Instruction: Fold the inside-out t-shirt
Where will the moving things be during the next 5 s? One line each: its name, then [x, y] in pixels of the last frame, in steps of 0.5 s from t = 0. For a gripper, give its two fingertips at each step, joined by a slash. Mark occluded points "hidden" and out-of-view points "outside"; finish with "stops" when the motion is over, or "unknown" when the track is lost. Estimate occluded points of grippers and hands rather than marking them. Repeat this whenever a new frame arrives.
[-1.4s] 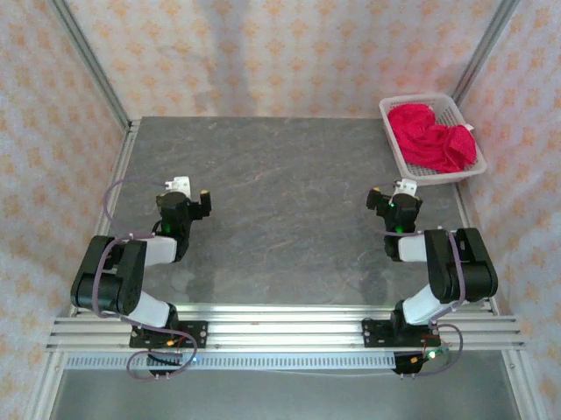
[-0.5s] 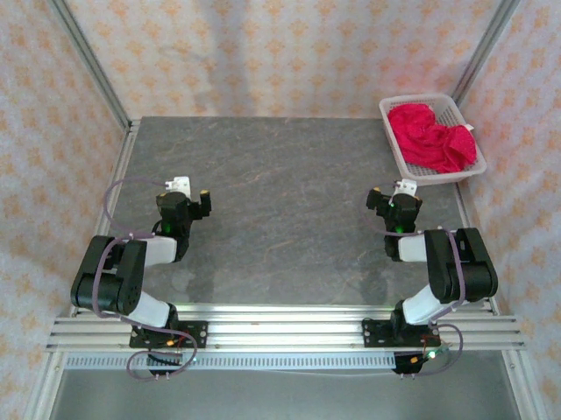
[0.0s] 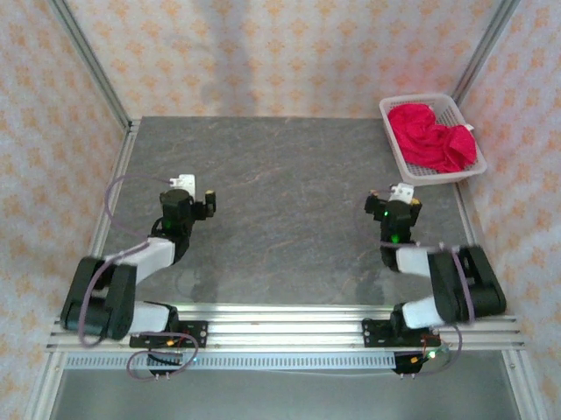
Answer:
red t-shirt: [430, 140] [430, 140] [430, 140] [426, 137] [407, 120] [365, 121] [308, 157] [296, 175] [296, 175] [295, 175] [288, 175]
robot's left gripper: [176, 192]/[207, 192] [163, 195]/[194, 183] [191, 207]/[215, 196] [198, 208]/[219, 198] [193, 202]/[214, 192] [186, 208]/[207, 198] [188, 212]/[209, 201] [215, 212]/[232, 203] [247, 199]/[258, 194] [258, 191]/[258, 190] [233, 151]/[233, 151]
robot's right gripper: [378, 192]/[408, 198] [413, 122]/[440, 145] [407, 129]/[420, 154] [414, 151]/[414, 151] [423, 98]/[424, 99] [385, 61]/[385, 61] [291, 143]/[312, 151] [313, 200]/[330, 208] [313, 209]/[330, 218] [322, 216]/[328, 220] [319, 185]/[324, 188]

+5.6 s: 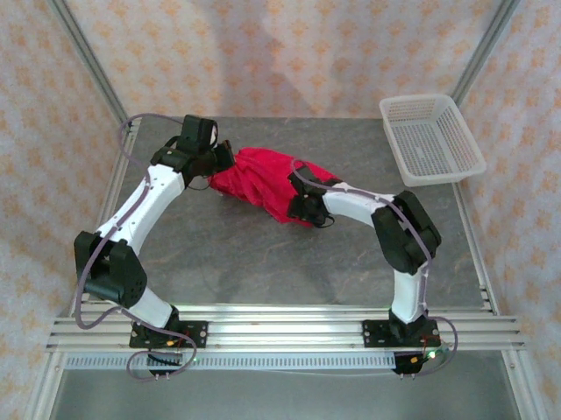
red t-shirt: [273, 182] [269, 181] [247, 173] [261, 190] [275, 213] [275, 213] [275, 213] [275, 213] [272, 208] [265, 193] [257, 176]
robot's left gripper: [230, 158]/[230, 158] [225, 164]/[225, 164] [178, 135]/[178, 135] [200, 114]/[201, 114] [208, 165]/[221, 160] [238, 188]/[251, 184] [234, 186]/[246, 183] [238, 178]/[238, 178] [225, 154]/[225, 154] [155, 125]/[156, 125] [102, 107]/[102, 107]
robot's right gripper: [294, 214]/[311, 217] [303, 209]/[303, 209] [328, 142]/[328, 142] [349, 128]/[349, 128] [341, 166]/[356, 176] [336, 198]/[351, 207] [335, 197]/[351, 206] [334, 193]/[347, 202] [341, 190]/[341, 190] [361, 156]/[361, 156] [382, 134]/[382, 134]

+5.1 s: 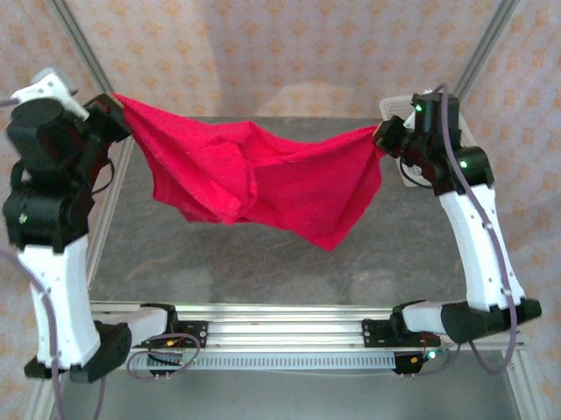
red t-shirt: [255, 172] [283, 171] [283, 167] [283, 167] [283, 167] [283, 167] [283, 167] [278, 169] [266, 174] [253, 179] [249, 183]
robot's left gripper: [110, 99]/[110, 99] [190, 127]/[206, 119] [184, 192]/[198, 186] [203, 219]/[212, 215] [209, 218]/[209, 218] [207, 215]/[207, 215] [207, 217]/[207, 217] [206, 214]/[206, 214] [177, 151]/[178, 150] [172, 144]/[172, 143] [179, 172]/[179, 172]
robot's right gripper: [380, 132]/[380, 132] [345, 124]/[364, 135] [344, 199]/[361, 207] [338, 215]/[351, 221] [324, 217]/[336, 221] [323, 219]/[331, 223] [320, 217]/[329, 221] [323, 223]/[323, 223] [351, 154]/[351, 154] [349, 158]/[351, 159] [303, 197]/[318, 201]

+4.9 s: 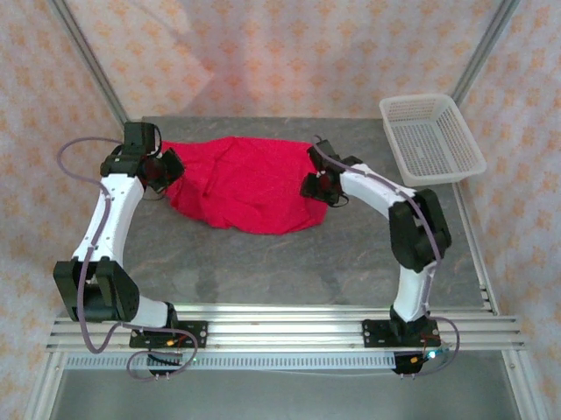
red t-shirt: [249, 183] [249, 183] [249, 183] [252, 175] [255, 167] [256, 169] [254, 185] [252, 201] [252, 207] stops
robot's left gripper: [179, 171]/[179, 171] [180, 173]/[180, 173] [180, 173]/[180, 173] [178, 170]/[178, 170] [111, 96]/[111, 96] [114, 96]/[114, 96] [172, 168]/[172, 168] [174, 175]/[174, 175] stops
robot's right gripper: [307, 193]/[321, 197] [291, 193]/[303, 198] [288, 194]/[300, 200] [299, 198]/[299, 198] [349, 92]/[349, 92] [347, 100]/[347, 100] [315, 158]/[315, 158] [303, 171]/[317, 175] [320, 199]/[337, 203] [318, 202]/[332, 207] [320, 203]/[331, 207]

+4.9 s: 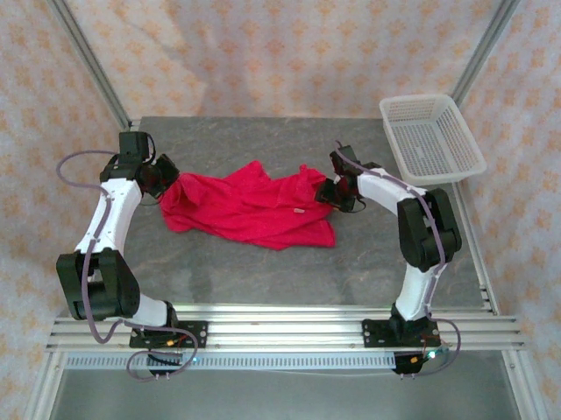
red t-shirt: [252, 207] [253, 207] [246, 162] [256, 183] [260, 203] [260, 207] [260, 199] [256, 161] [249, 158] [257, 192] [265, 212]
robot's left gripper: [174, 176]/[174, 176] [174, 176]/[174, 176] [131, 110]/[131, 110] [125, 115]/[125, 114] [170, 160]/[170, 160] [167, 157]/[167, 157] [167, 157]/[167, 157] [138, 102]/[138, 102] [45, 72]/[45, 71] [157, 48]/[157, 48] [204, 116]/[217, 109]
robot's right gripper: [319, 201]/[333, 206] [329, 203]/[329, 203] [363, 123]/[363, 123] [368, 164]/[368, 164] [338, 198]/[345, 201] [334, 199]/[343, 203] [340, 202]/[341, 202] [356, 123]/[356, 123] [424, 112]/[424, 112] [375, 127]/[375, 127] [357, 159]/[374, 164]

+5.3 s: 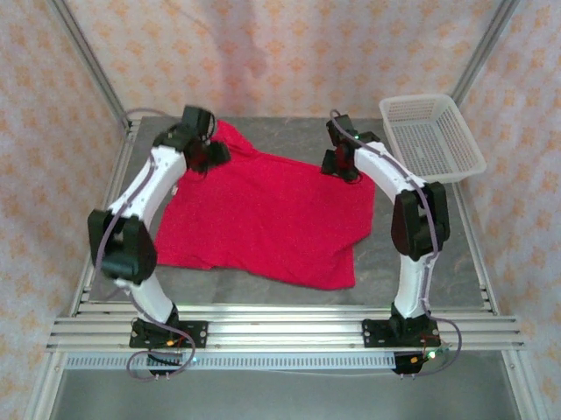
red t-shirt: [266, 214] [269, 212] [273, 209] [277, 213] [283, 211] [280, 199] [280, 199] [279, 199] [277, 197] stops
robot's left gripper: [211, 163]/[224, 157] [208, 224]/[220, 218] [244, 165]/[255, 161] [229, 168]/[242, 164] [226, 198]/[237, 195] [225, 183]/[237, 180] [210, 218]/[222, 214] [209, 221]/[221, 217] [245, 223]/[258, 224] [279, 241]/[298, 258] [283, 227]/[295, 237]
robot's right gripper: [329, 171]/[342, 174] [335, 189]/[347, 192] [326, 239]/[338, 242] [311, 207]/[323, 210] [326, 197]/[337, 200] [322, 237]/[330, 238] [311, 268]/[322, 267] [315, 270]/[317, 270] [311, 246]/[311, 246] [319, 234]/[319, 234] [325, 225]/[325, 225]

